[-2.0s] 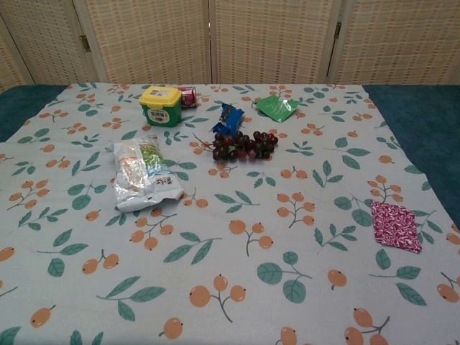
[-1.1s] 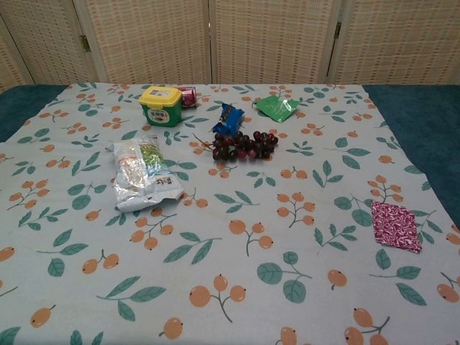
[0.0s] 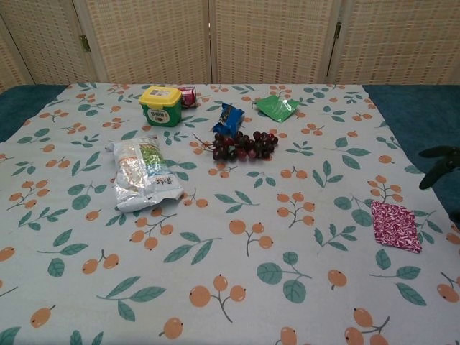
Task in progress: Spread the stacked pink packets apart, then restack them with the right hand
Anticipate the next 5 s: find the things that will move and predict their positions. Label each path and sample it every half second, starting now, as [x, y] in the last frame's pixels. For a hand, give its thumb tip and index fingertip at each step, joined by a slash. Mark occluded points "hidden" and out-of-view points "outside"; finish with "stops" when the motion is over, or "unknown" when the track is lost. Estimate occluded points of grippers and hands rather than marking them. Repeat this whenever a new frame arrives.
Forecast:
pink patterned packet: [395, 226] [395, 226] [394, 226] [387, 225] [385, 224] [385, 224] [365, 227] [362, 227] [358, 227] [344, 228] [333, 228]
pink patterned packet: hidden hidden hidden [392, 226] [391, 226] [391, 226] [380, 226] [378, 226] [377, 226] [374, 225] [373, 225]
right robot hand: [451, 216]/[421, 188] [430, 235]/[415, 212] [414, 244]/[407, 223] [391, 241]/[387, 222] [356, 233]/[352, 210] [393, 240]/[389, 218] [363, 245]/[358, 222] [362, 241]/[356, 215] [381, 245]/[377, 221] [357, 246]/[355, 223] [345, 250]/[341, 222]

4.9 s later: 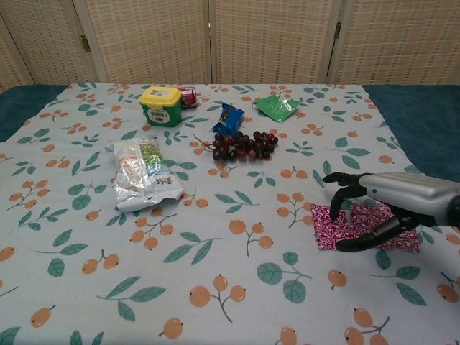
pink patterned packet: [373, 225] [373, 225] [373, 225] [360, 205] [356, 200] [356, 199] [356, 199] [355, 196] [349, 180] stops
right robot hand: [336, 246]/[333, 219] [370, 261]/[362, 231] [387, 287]/[372, 249] [376, 264]/[367, 231] [371, 245]/[365, 216] [365, 239]/[360, 212] [364, 248]/[358, 221] [358, 239]/[361, 219] [355, 224]/[354, 199] [361, 226]/[352, 197] [360, 239]/[345, 195]

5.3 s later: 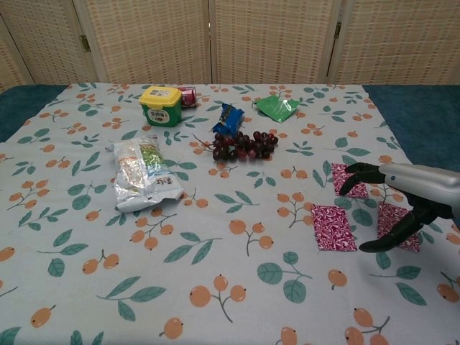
pink patterned packet: [333, 228] [333, 228] [333, 228] [333, 228] [337, 224] [366, 216] [399, 217] [398, 220] [398, 220] [399, 224] [399, 226]
right robot hand: [360, 247]/[341, 194] [343, 249]/[325, 198] [336, 252]/[320, 202] [335, 253]/[320, 204] [340, 248]/[324, 200] [371, 240]/[355, 192] [402, 241]/[394, 196] [399, 243]/[393, 200] [398, 243]/[391, 199] [397, 237]/[388, 191] [387, 207]/[376, 163]

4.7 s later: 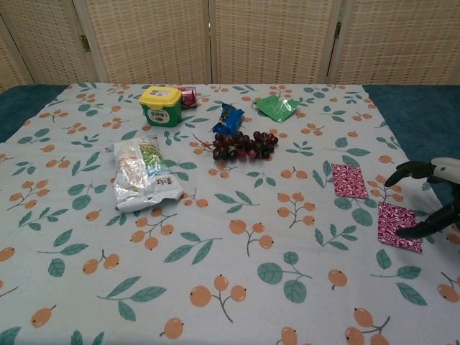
pink patterned packet: [349, 180] [349, 180] [349, 180] [349, 180] [349, 180] [349, 182] [350, 178] [379, 178] [396, 208] [396, 217] [398, 219]
right robot hand: [397, 233]/[386, 185] [380, 190]/[370, 147] [361, 194]/[352, 155] [351, 198]/[343, 160] [347, 200]/[341, 163] [348, 200]/[344, 165] [351, 196]/[346, 162] [382, 197]/[377, 163] [404, 228]/[394, 190] [399, 237]/[392, 199] [401, 239]/[392, 197]

